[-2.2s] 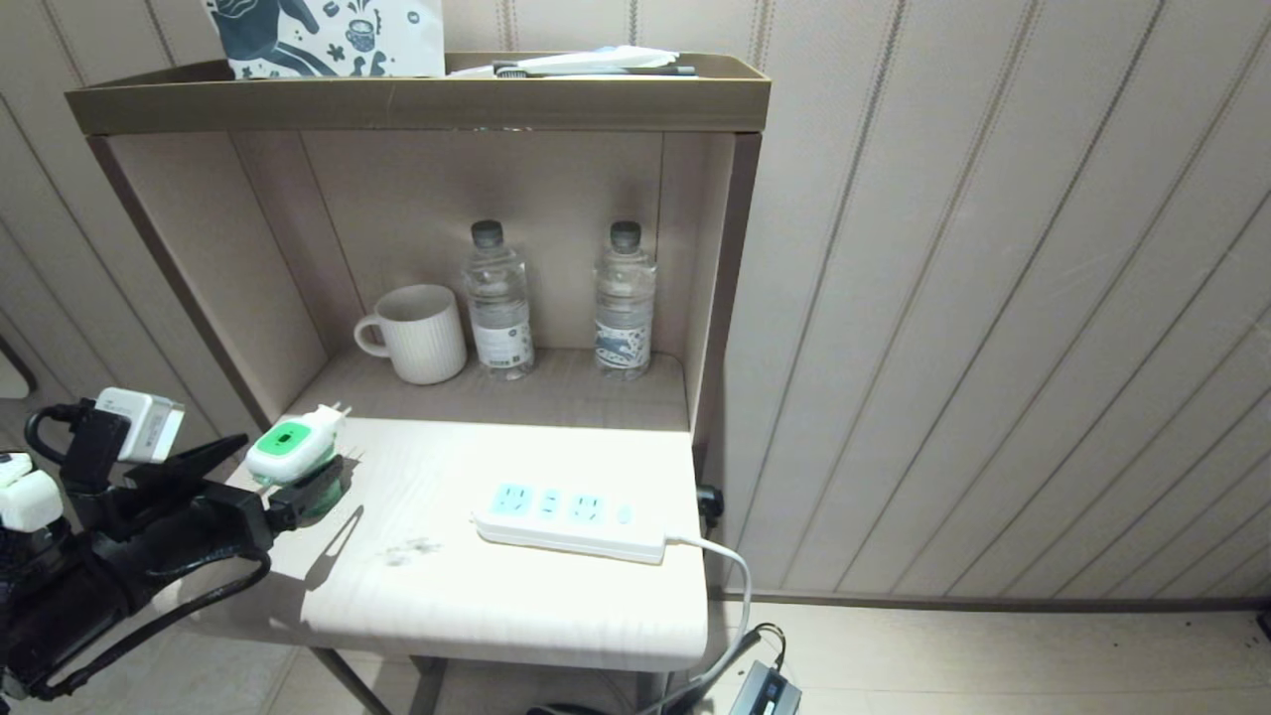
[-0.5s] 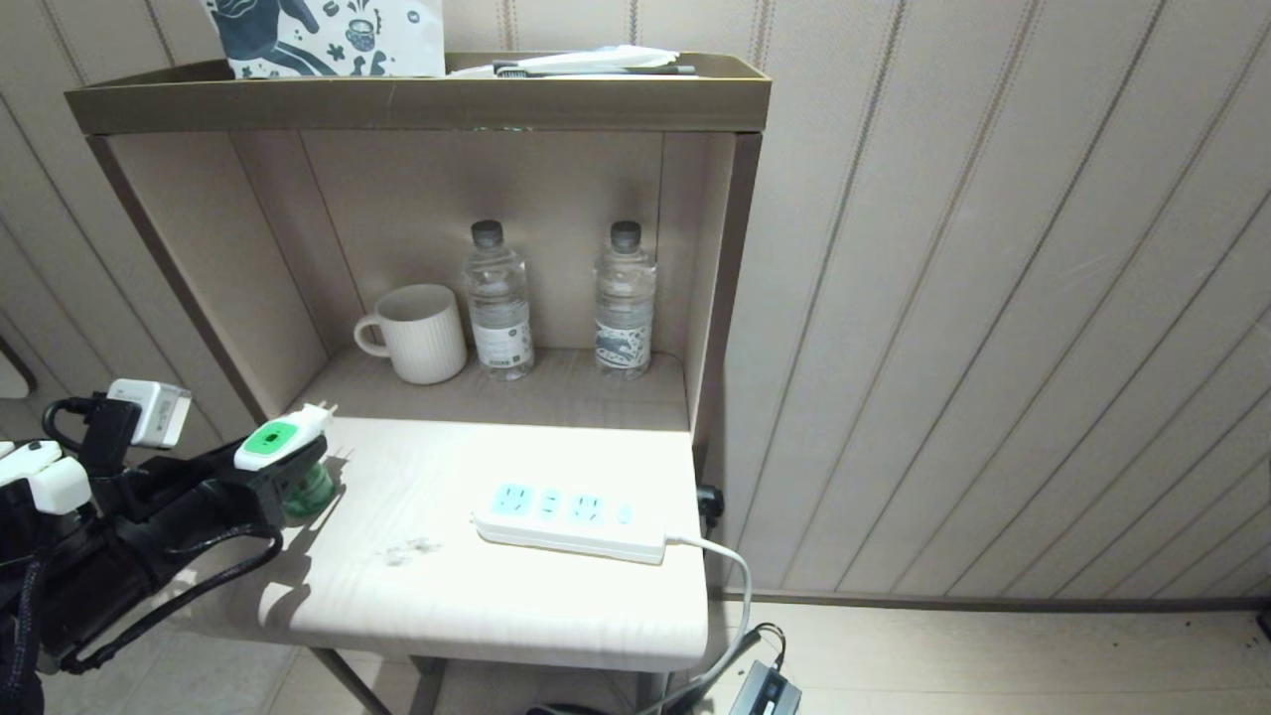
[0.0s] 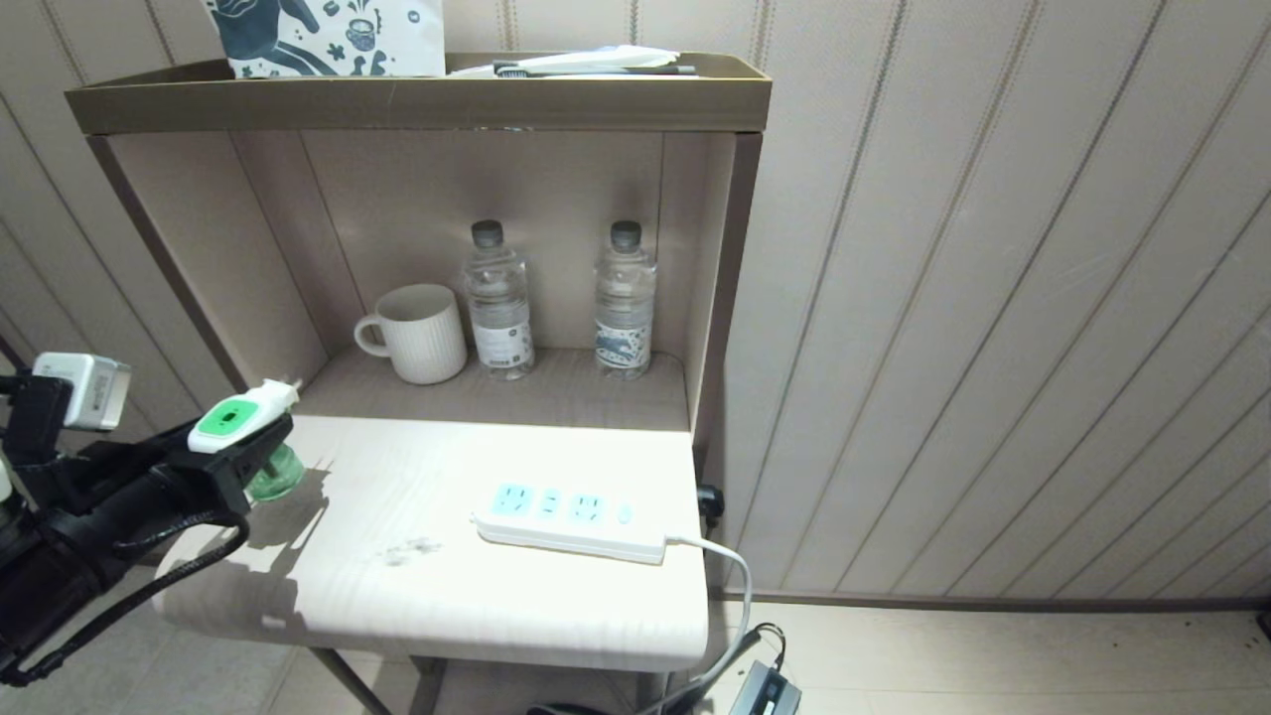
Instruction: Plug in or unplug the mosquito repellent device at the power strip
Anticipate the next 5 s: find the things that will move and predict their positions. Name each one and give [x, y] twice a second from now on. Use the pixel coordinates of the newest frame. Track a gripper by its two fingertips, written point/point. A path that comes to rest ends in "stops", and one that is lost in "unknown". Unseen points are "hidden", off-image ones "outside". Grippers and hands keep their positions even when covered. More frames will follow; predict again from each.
green and white mosquito repellent device: [252, 437] [83, 334] hidden hidden hidden hidden [4, 427] [2, 429] [4, 427] [4, 427] [6, 449]
white power strip: [572, 518] [572, 518] [572, 518] [572, 518] [572, 522] [575, 545] [578, 571] [580, 602] [582, 623] [584, 633] [584, 636]
robot's left gripper: [231, 415]/[286, 419] [14, 299]/[115, 300] outside outside outside outside outside outside outside outside outside

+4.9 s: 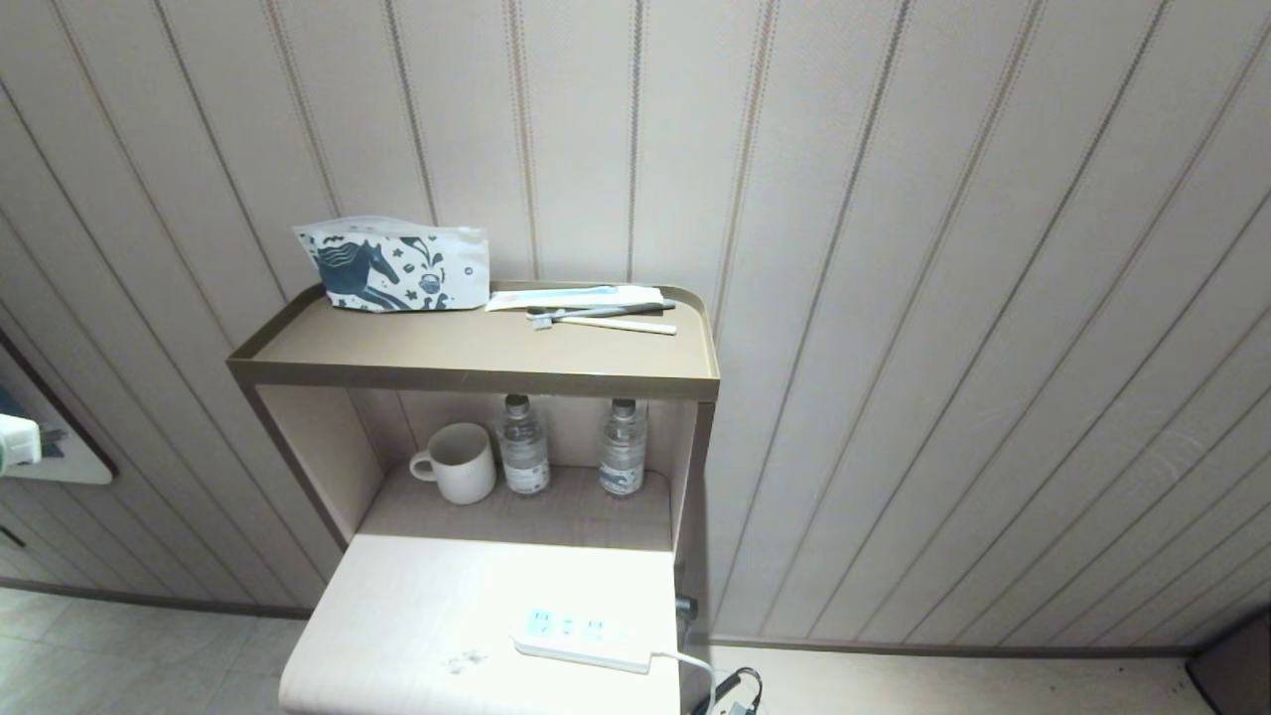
green and white mosquito repellent device: [6, 449] hidden [6, 578] [171, 511] [103, 558] [108, 615] [223, 619] [250, 699] hidden [564, 673] [550, 673]
robot's left gripper: outside outside outside/[10, 558] [187, 450]/[241, 476] [119, 504]/[167, 550] [132, 558]/[157, 627] [274, 557]/[266, 634] [306, 679]/outside outside [605, 625]/[631, 687] [546, 623]/[569, 685]

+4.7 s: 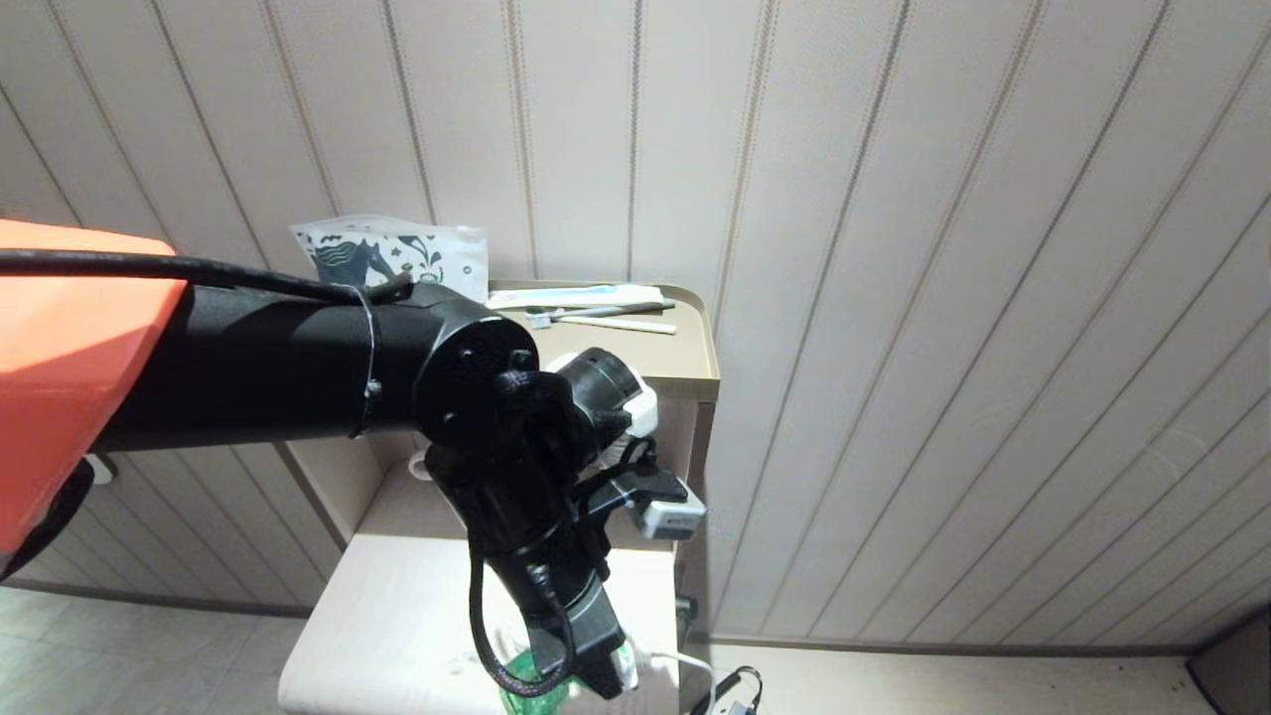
green and white mosquito repellent device: [564, 673] [538, 672] [526, 681] [522, 675] [527, 667] [534, 660] [536, 632] [541, 592] [533, 592] [529, 608] [530, 624]
robot's left gripper: [588, 620]/[610, 683] [539, 628]/[569, 685] [514, 657]/[561, 697] [499, 672]/[554, 695] [508, 658]/[565, 664] [516, 648]/[569, 653] [537, 603]/[569, 639] [567, 549]/[567, 596] [556, 564]/[549, 612] [551, 582]/[541, 632] [565, 608]/[557, 662]

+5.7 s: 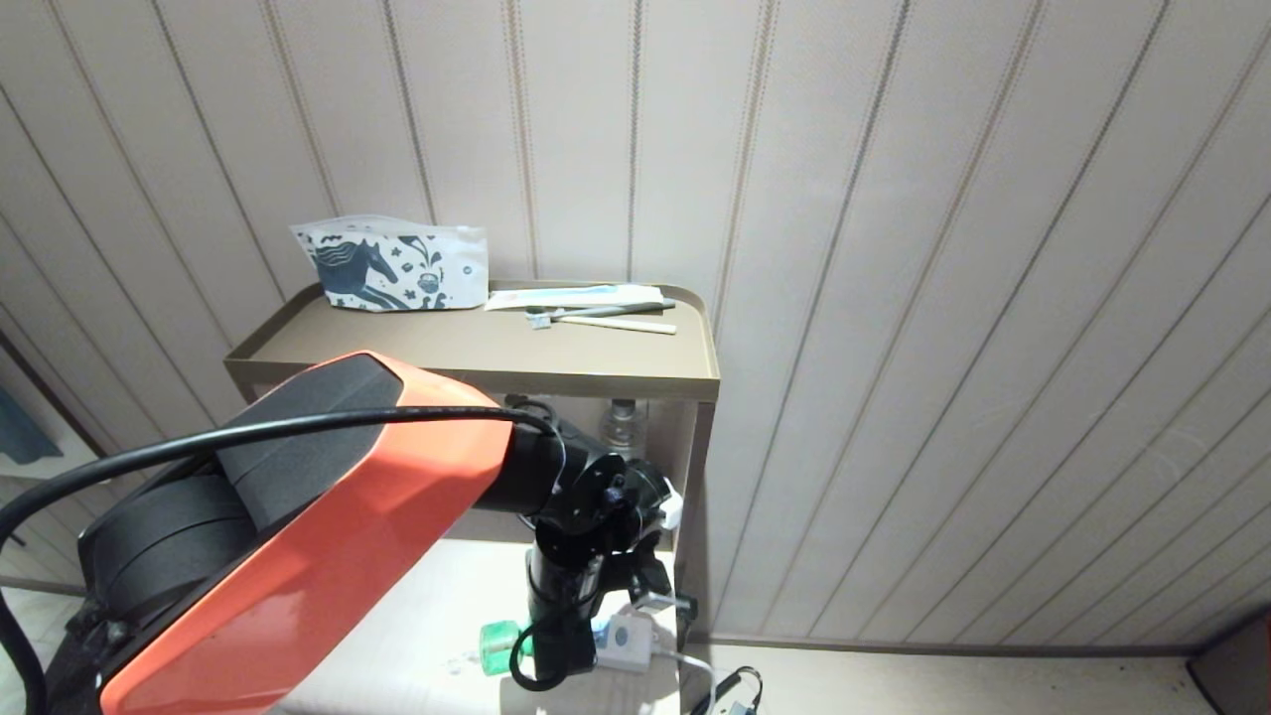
green and white mosquito repellent device: [534, 643] [536, 669] [566, 638] [541, 626] [527, 620] [516, 632] [525, 637] [535, 638] [538, 628] [534, 624] [523, 618]
robot's left gripper: [550, 610]/[556, 665] [540, 662]/[582, 698] [551, 610]/[599, 617] [526, 603]/[572, 608] [511, 590]/[555, 597] [501, 610]/[546, 620] [513, 611]/[559, 620] [516, 615]/[562, 622] [523, 600]/[568, 604] [515, 600]/[560, 604] [510, 600]/[554, 605]

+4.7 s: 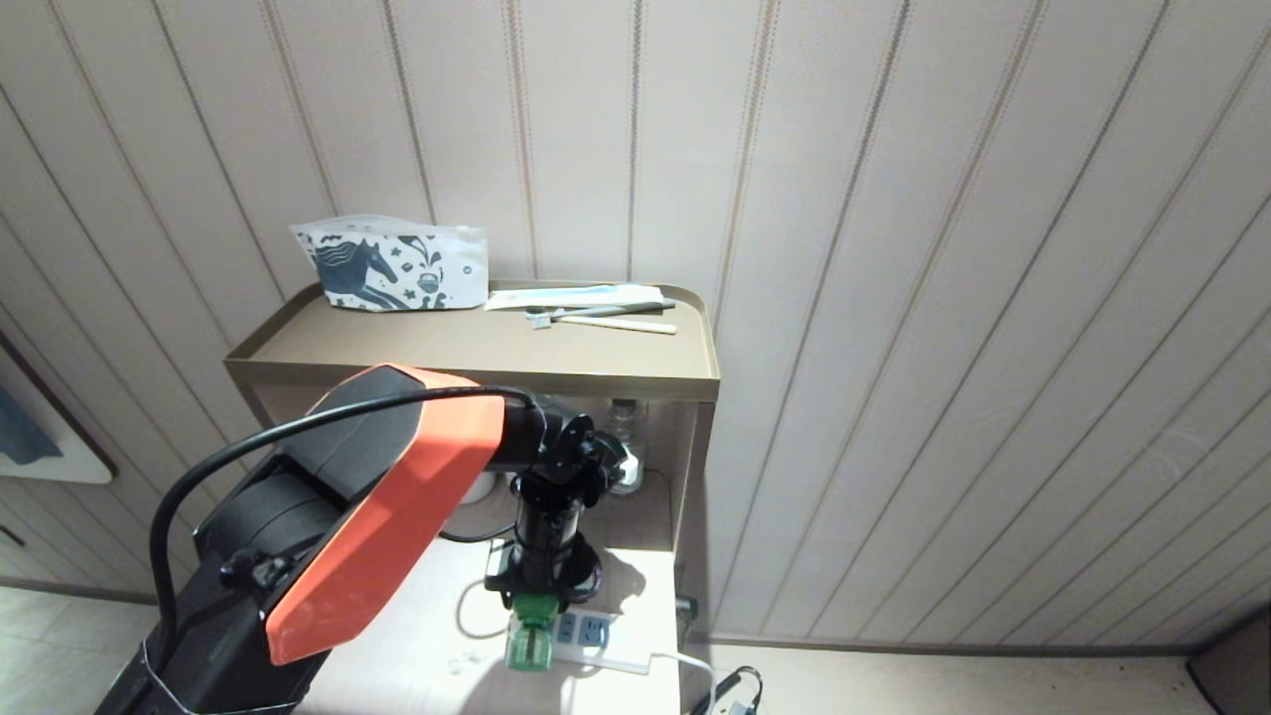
green and white mosquito repellent device: [532, 624] [519, 616] [505, 608] [495, 602] [488, 638] [482, 647] [480, 640] [479, 631] [497, 629] [517, 631] [529, 629]
robot's left gripper: [514, 600]/[559, 604] [507, 599]/[551, 605] [515, 598]/[560, 602] [474, 576]/[522, 579] [468, 610]/[516, 615] [464, 627]/[515, 634] [452, 618]/[504, 623] [461, 603]/[512, 609] [467, 611]/[517, 617] [497, 607]/[545, 612] [509, 611]/[555, 615]

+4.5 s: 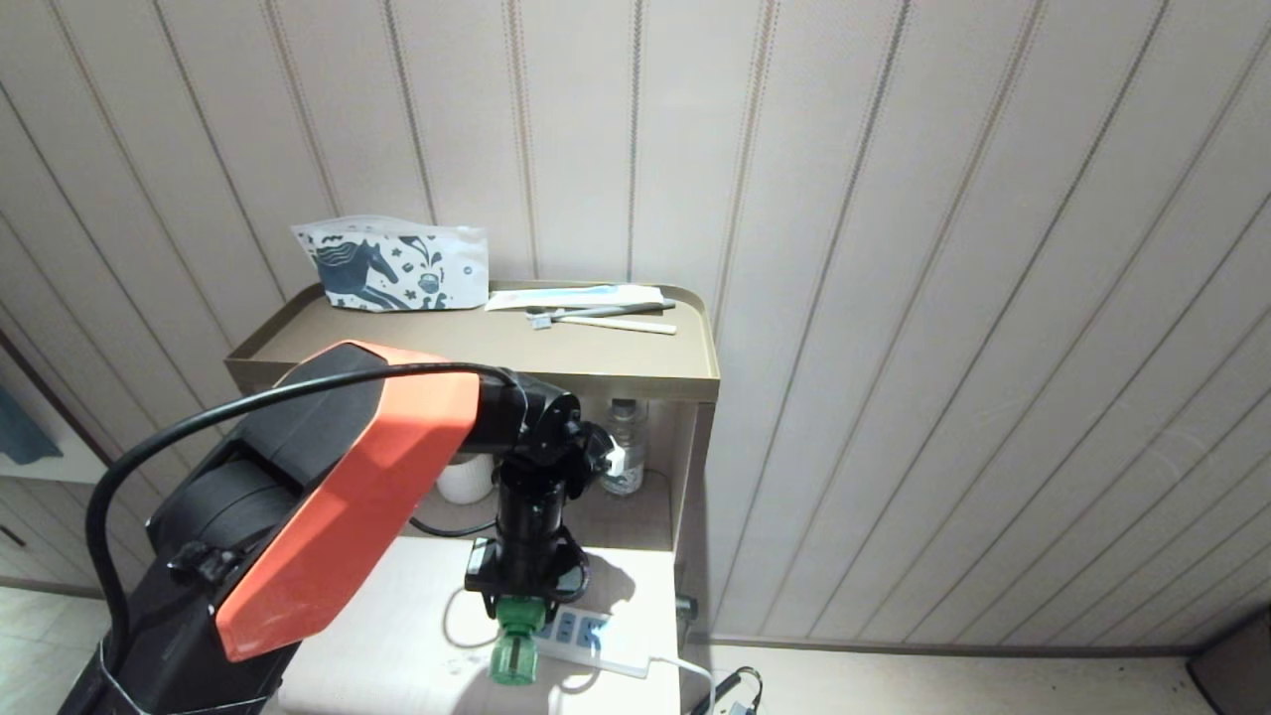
robot's left gripper: [498, 608]/[546, 612] [510, 611]/[556, 614] [526, 597]/[571, 599] [519, 600]/[563, 602] [511, 600]/[555, 602] [502, 602]/[545, 606] stops

